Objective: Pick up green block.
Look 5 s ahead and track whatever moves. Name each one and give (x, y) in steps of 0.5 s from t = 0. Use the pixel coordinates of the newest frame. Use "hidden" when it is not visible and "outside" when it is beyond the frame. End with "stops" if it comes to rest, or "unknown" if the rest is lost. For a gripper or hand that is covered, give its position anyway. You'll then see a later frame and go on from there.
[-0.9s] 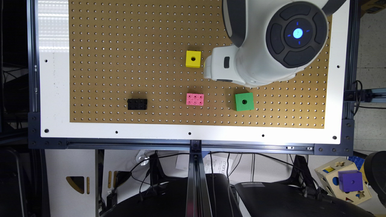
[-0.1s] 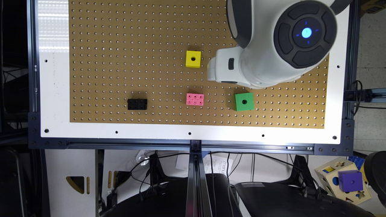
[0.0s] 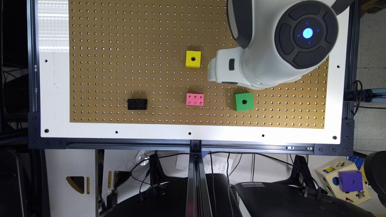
gripper: (240, 81) (242, 95) (244, 98) (249, 95) (242, 105) (247, 104) (245, 100) (245, 101) (246, 102) (251, 103) (256, 101)

